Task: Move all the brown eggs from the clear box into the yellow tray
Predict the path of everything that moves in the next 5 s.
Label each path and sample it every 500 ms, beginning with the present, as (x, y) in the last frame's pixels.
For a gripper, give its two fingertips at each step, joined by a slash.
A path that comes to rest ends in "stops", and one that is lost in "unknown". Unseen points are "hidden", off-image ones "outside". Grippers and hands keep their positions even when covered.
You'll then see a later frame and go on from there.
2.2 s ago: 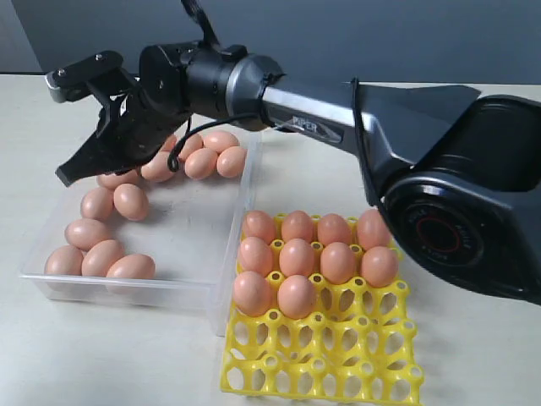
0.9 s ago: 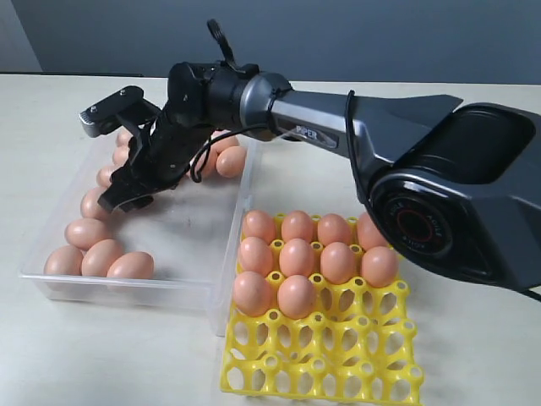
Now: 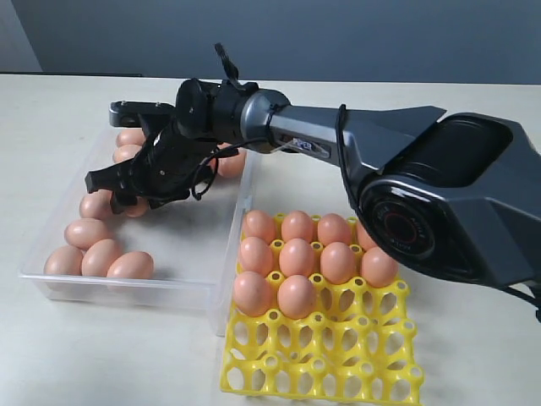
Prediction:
brown egg: (134, 202) (143, 177) (206, 118) (290, 166) hidden hidden hidden (358, 208) (349, 258) (339, 277) (339, 287)
robot's right gripper: (112, 205)/(150, 201) (118, 198)/(152, 193) (181, 130)/(208, 103) (289, 176)/(307, 141) (340, 259)/(355, 220) (316, 278)/(336, 241) (275, 237)/(309, 213) (337, 231)/(374, 222) (327, 270)/(362, 250) (320, 297)/(353, 277) (324, 294)/(359, 275)

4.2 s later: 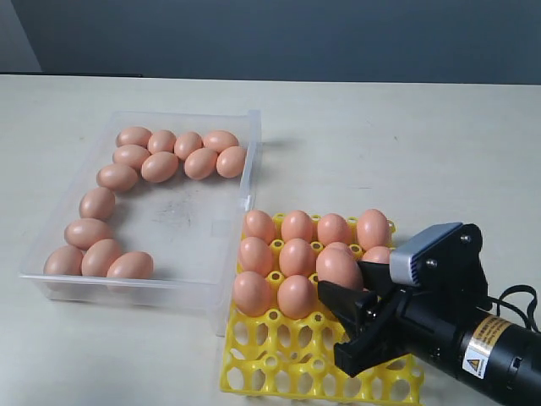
brown egg: (339, 271) (339, 281) (339, 291) (339, 301) stops
brown egg: (200, 163) (200, 163) (200, 163) (200, 163) (200, 163) (200, 163) (200, 163) (195, 168) (194, 167) (189, 157) (137, 66)
robot's right gripper: (320, 287)/(354, 267) (320, 295)/(353, 275) (320, 296)/(363, 273) (325, 259)/(374, 241) (229, 196)/(282, 176) (161, 111)/(214, 99) (149, 156)/(196, 151) (172, 174)/(217, 169) (176, 171)/(212, 169) (170, 162)/(207, 160) (119, 70)/(165, 61)

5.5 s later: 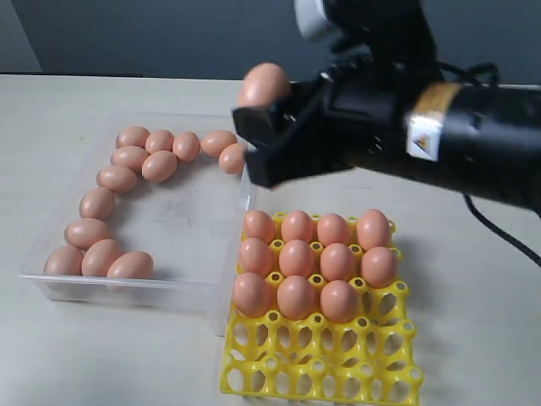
brown egg: (265, 90) (327, 173) (390, 255) (400, 280) (396, 288) (383, 300) stops
brown egg: (159, 166) (159, 166) (159, 166) (159, 166) (159, 166) (159, 166) (159, 166) (159, 166) (159, 166) (156, 171) (152, 180)
robot's right gripper: (229, 108)/(278, 87) (354, 240)/(395, 212) (383, 294)/(423, 273) (379, 307)/(417, 284) (377, 308)/(415, 284) (369, 315)/(416, 284) (344, 238)/(397, 217) (258, 138)/(308, 127) (185, 158)/(227, 146) (148, 165)/(190, 163) (129, 159)/(170, 166)

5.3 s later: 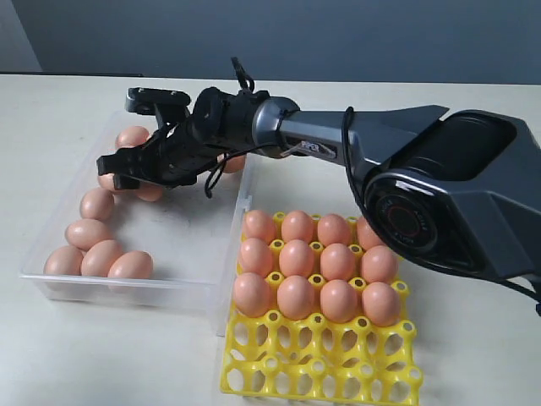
brown egg: (149, 186) hidden hidden hidden hidden (287, 276) hidden hidden hidden hidden hidden
robot's right gripper: (116, 184)/(158, 182) (115, 185)/(149, 181) (93, 119)/(131, 102) (106, 114)/(155, 86) (260, 266)/(295, 230) (259, 295)/(292, 255) (243, 321)/(275, 279) (247, 372)/(264, 318) (317, 327)/(302, 273) (341, 334)/(312, 289) (348, 351)/(322, 301)

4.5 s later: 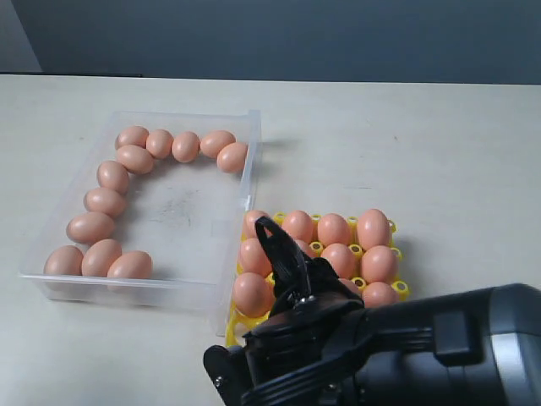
robot's right gripper: (341, 334)/(312, 289) (348, 351)/(322, 301) (347, 352)/(321, 301) (290, 265)/(288, 210) (174, 192)/(216, 167) (144, 154)/(187, 140) (85, 125)/(132, 117) (143, 152)/(182, 138) (162, 124)/(196, 111) (151, 144)/(187, 135) (165, 147)/(199, 137)

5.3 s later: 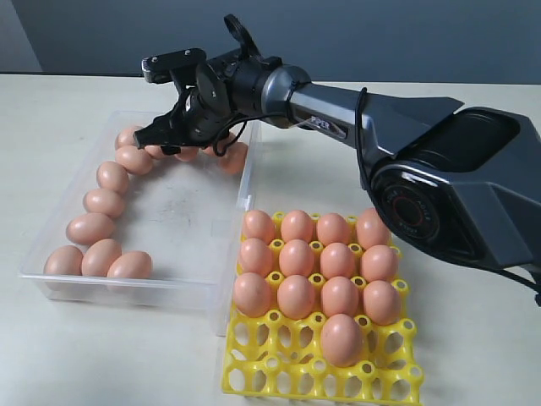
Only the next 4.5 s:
brown egg: (186, 146) (186, 146) hidden hidden (188, 152) hidden (226, 127) (294, 244) (269, 281) (256, 293)
brown egg: (232, 157) (233, 161) (229, 168) (221, 173) (208, 169) (177, 163) (167, 161) stops
brown egg: (218, 144) (223, 144) (229, 146) stops
robot's right gripper: (166, 146)/(200, 137) (164, 148)/(197, 136) (166, 166)/(201, 153) (169, 165)/(196, 154) (140, 135)/(171, 126) (77, 80)/(120, 68) (227, 167)/(266, 145) (272, 273)/(304, 239) (251, 300)/(280, 265) (231, 323)/(258, 290)

